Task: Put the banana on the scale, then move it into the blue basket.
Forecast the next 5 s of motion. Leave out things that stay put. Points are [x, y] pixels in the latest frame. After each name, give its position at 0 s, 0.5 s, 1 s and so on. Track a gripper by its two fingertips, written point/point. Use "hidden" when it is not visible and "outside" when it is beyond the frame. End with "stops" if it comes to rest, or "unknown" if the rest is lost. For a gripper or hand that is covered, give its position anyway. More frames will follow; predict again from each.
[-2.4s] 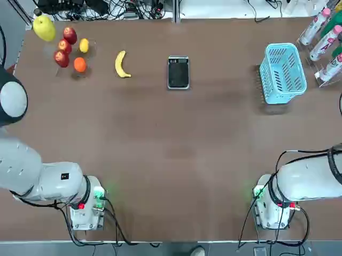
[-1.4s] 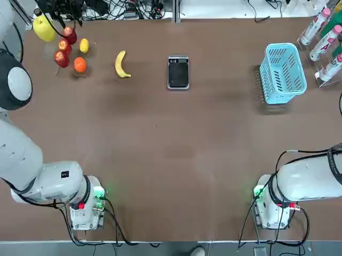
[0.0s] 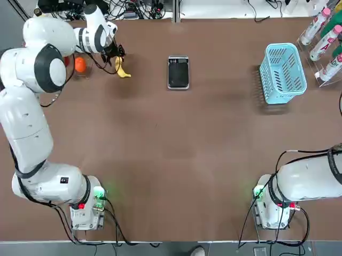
yellow banana: [121, 65] [121, 65] [121, 57] [145, 51] [169, 54] [181, 63] [181, 70] stops
left gripper: [110, 65]/[123, 60] [114, 66]/[123, 63] [114, 58]/[122, 55] [138, 52]/[145, 49] [161, 57]/[169, 54] [174, 66]/[181, 63] [175, 73]/[183, 70] [170, 75]/[186, 69] [155, 51]/[169, 41] outside outside
right gripper: outside outside outside outside outside [286, 6]/[308, 4] [286, 6]/[308, 4] [286, 6]/[308, 4] [272, 5]/[293, 3] [211, 21]/[222, 17] [174, 54]/[188, 52]

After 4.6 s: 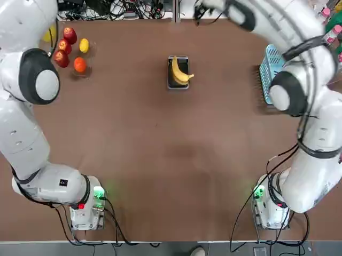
yellow banana: [180, 71] [180, 71] [180, 71] [180, 71] [180, 71] [215, 46] [262, 33] [293, 53] [286, 65] [278, 78] [278, 78]
right gripper: [196, 25]/[206, 21] [168, 61]/[183, 60] [169, 71]/[185, 68] [171, 73]/[184, 70] [174, 74]/[182, 71] [207, 46]/[215, 44] [252, 31]/[260, 28] [284, 49]/[291, 47] [278, 59]/[286, 57] [274, 55]/[288, 53] [271, 32]/[289, 30]

